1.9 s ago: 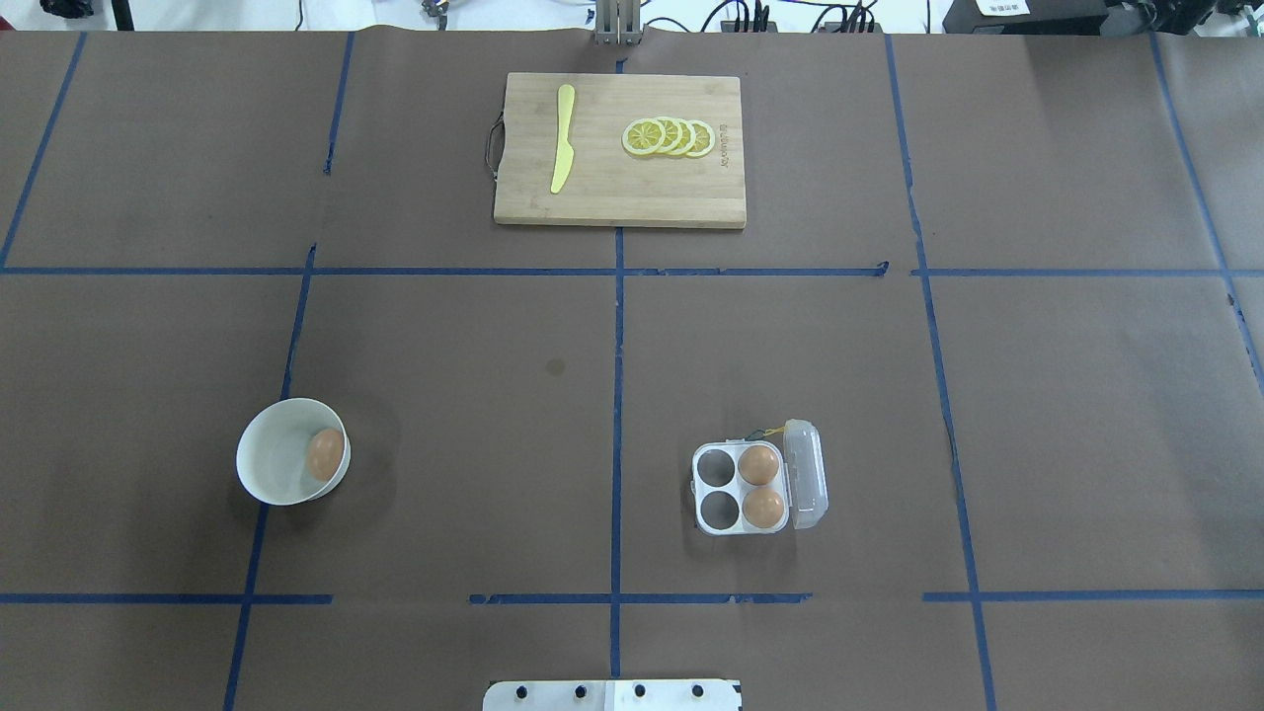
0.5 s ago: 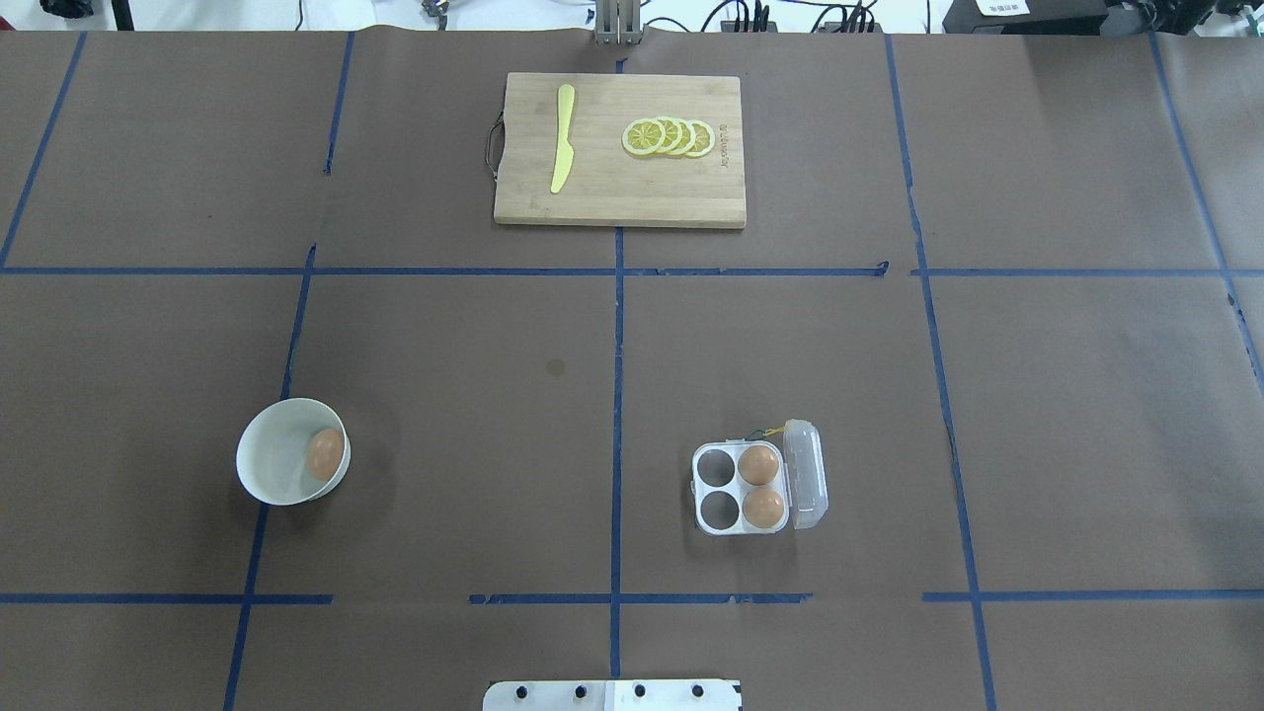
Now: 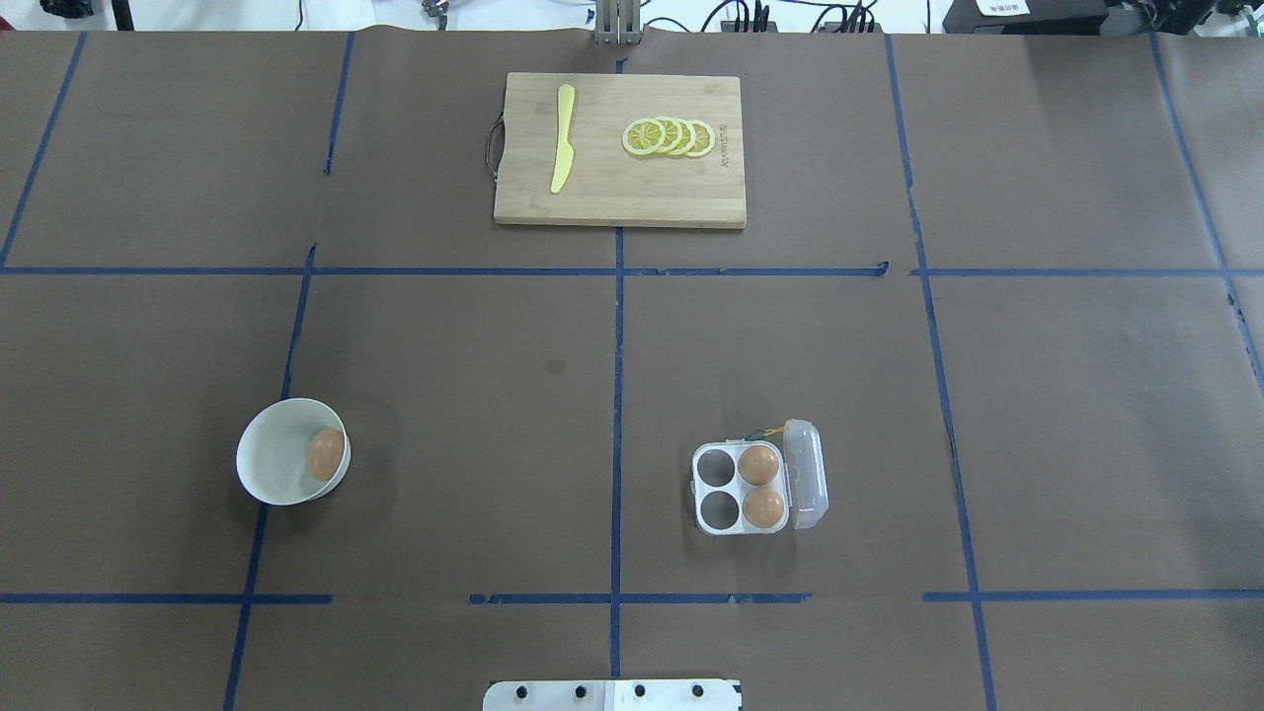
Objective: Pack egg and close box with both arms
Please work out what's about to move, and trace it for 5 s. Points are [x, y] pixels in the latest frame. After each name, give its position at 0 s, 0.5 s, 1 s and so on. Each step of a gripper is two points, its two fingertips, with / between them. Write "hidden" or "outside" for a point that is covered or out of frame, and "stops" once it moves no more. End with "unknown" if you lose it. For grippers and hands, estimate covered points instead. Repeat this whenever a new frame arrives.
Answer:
white bowl: [292, 452] [292, 452] [292, 452] [292, 452] [292, 452] [292, 452] [292, 452] [306, 444] [318, 441] stops
robot's left gripper: outside outside [69, 232]/[123, 268] [182, 315]/[239, 330] [243, 377]/[294, 384] [281, 424]/[328, 428] [293, 429]/[338, 433] [306, 446]/[352, 450] [311, 462]/[357, 467] stops

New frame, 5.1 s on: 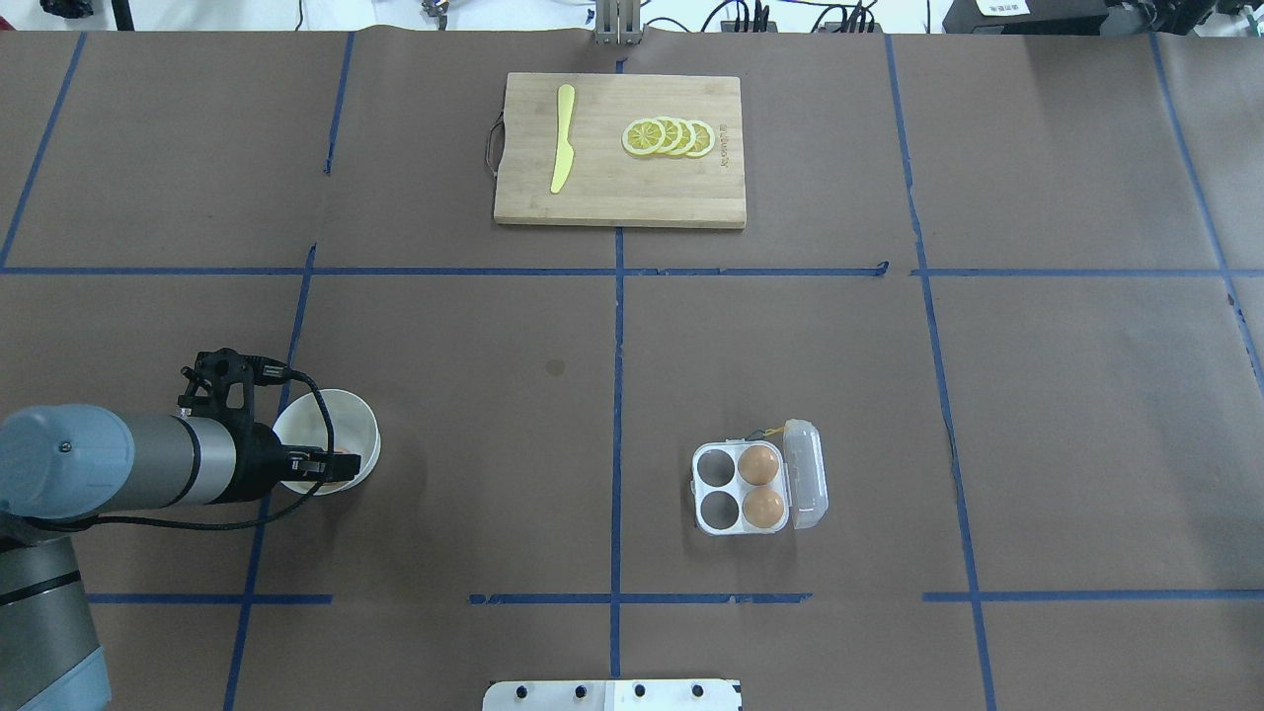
brown egg: [336, 466] [338, 426] [392, 397] [572, 402] [672, 446] [723, 469] [748, 472] [746, 483] [731, 499] [723, 508] [723, 508]
robot's left gripper: [314, 459]/[359, 465] [311, 418]/[355, 425] [407, 384]/[450, 380] [565, 392]/[608, 379] [670, 451]/[711, 440] [721, 470]/[764, 460] [725, 472]/[771, 464] [709, 471]/[776, 464] [662, 446]/[729, 441] [504, 322]/[575, 336] [200, 139]/[271, 184]

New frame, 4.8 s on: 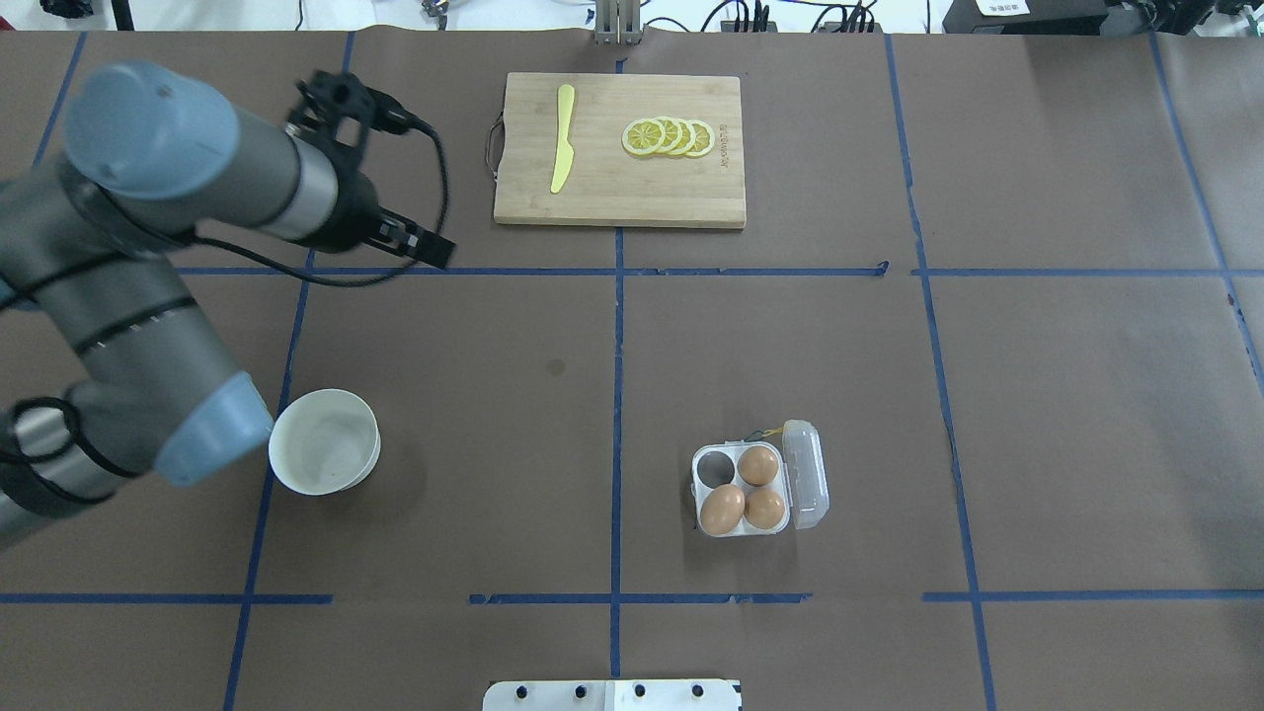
robot's left gripper: [326, 197]/[396, 232] outside/[38, 162] outside outside outside outside outside outside outside stops
robot's right gripper: outside outside outside outside [1109, 375]/[1129, 374] [920, 402]/[920, 402] [774, 438]/[774, 438] [763, 430]/[763, 430] [874, 382]/[874, 382] [1102, 333]/[1102, 333] outside

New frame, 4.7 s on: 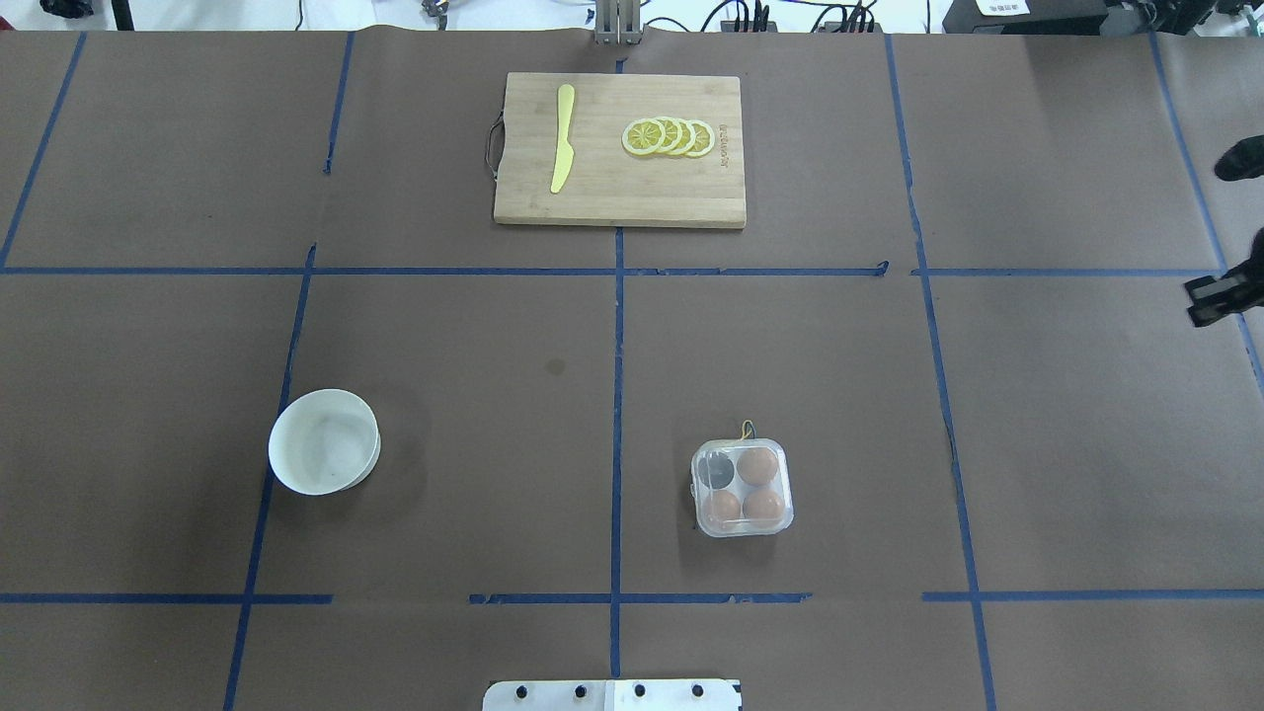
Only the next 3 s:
robot's right gripper: [1196, 322]/[1196, 322] outside outside outside outside outside outside

